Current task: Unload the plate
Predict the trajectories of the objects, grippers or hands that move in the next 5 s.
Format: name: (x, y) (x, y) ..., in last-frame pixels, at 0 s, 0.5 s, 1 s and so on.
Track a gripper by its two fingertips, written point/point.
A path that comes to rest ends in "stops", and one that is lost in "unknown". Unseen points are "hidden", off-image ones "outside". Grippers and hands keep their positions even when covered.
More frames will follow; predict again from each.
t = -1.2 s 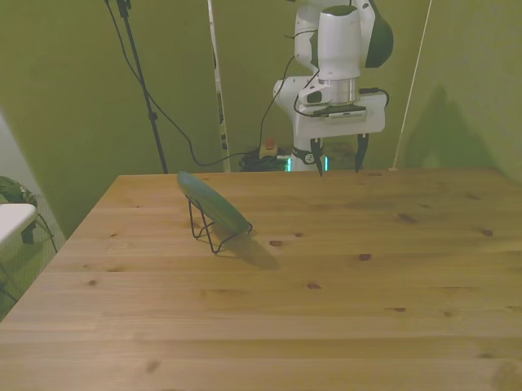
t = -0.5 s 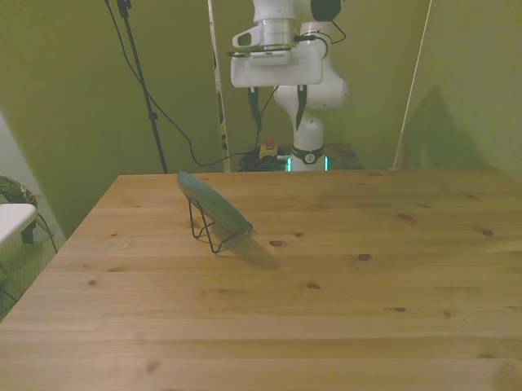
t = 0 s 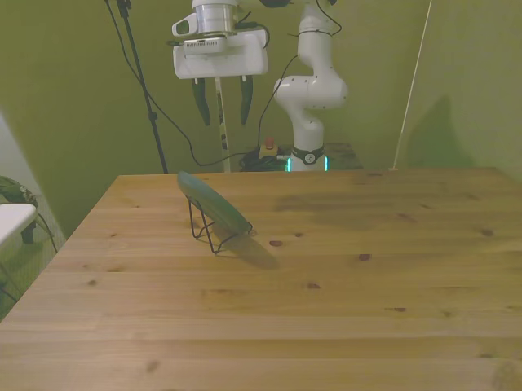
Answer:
green plate: (214, 204) (214, 204) (214, 204) (214, 204) (214, 204) (214, 204) (214, 204) (214, 204) (214, 204) (216, 204) (227, 206)
black wire plate stand: (218, 225) (218, 225) (218, 225) (218, 225) (218, 225) (218, 225) (218, 225) (218, 225) (218, 225) (220, 224) (231, 223)
gripper: (203, 121)/(235, 122) (191, 117)/(225, 117) (162, 131)/(203, 134) (165, 149)/(208, 154) (173, 155)/(213, 159) (160, 164)/(201, 168) (158, 175)/(199, 178) (160, 177)/(201, 179) (168, 178)/(194, 179) (178, 180)/(188, 180) (186, 178)/(186, 178)

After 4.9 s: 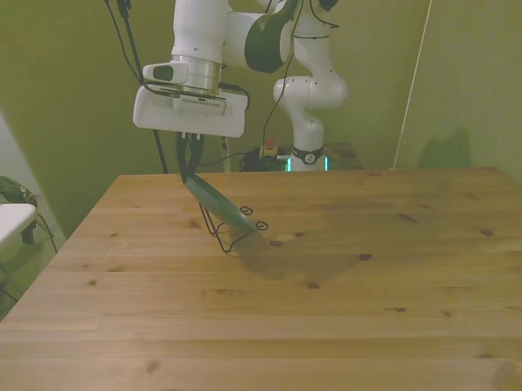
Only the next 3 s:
green plate: (222, 204) (249, 215) (276, 227) (316, 263) (351, 298) (349, 305) (347, 305)
gripper: (186, 180)/(186, 180) (189, 163)/(189, 163) (213, 191)/(213, 191) (271, 258)/(271, 258) (296, 282)/(296, 282) (296, 287)/(296, 287) (295, 289)/(295, 289)

